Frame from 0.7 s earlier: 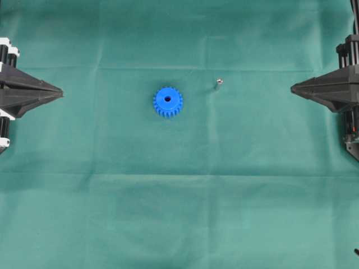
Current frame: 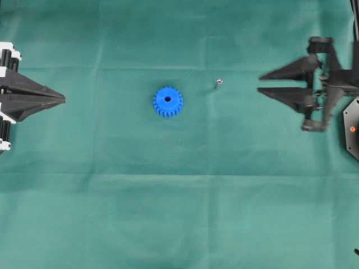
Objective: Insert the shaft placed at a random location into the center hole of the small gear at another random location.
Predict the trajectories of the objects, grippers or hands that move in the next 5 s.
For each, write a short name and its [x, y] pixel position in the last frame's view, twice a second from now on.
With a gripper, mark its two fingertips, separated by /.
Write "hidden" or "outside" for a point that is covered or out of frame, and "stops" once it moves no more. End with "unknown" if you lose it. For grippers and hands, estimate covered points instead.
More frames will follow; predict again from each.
small metal shaft: [219, 84] [219, 84] [219, 84] [218, 84] [218, 84] [213, 82] [207, 79] [200, 77] [171, 86] [164, 90] [165, 93]
right gripper: [259, 78]/[257, 89] [236, 72]/[231, 92] [221, 70]/[216, 92] [219, 73]/[215, 88] [217, 76]/[215, 84] [212, 75]/[210, 81] [206, 72]/[204, 78] [199, 70]/[197, 77] [170, 79]/[168, 86] [162, 83]/[160, 90] [163, 86]/[161, 94]

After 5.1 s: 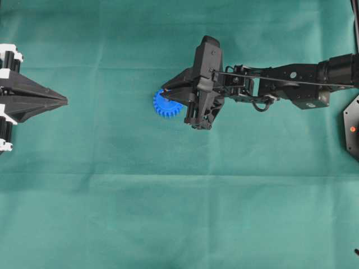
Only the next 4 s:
right gripper: [162, 87]/[160, 94] [162, 84]/[160, 91] [162, 81]/[159, 88] [162, 83]/[160, 90] [163, 87]/[162, 94] [164, 91]/[162, 97] [165, 92]/[163, 99] [166, 86]/[161, 109] [168, 74]/[163, 102]

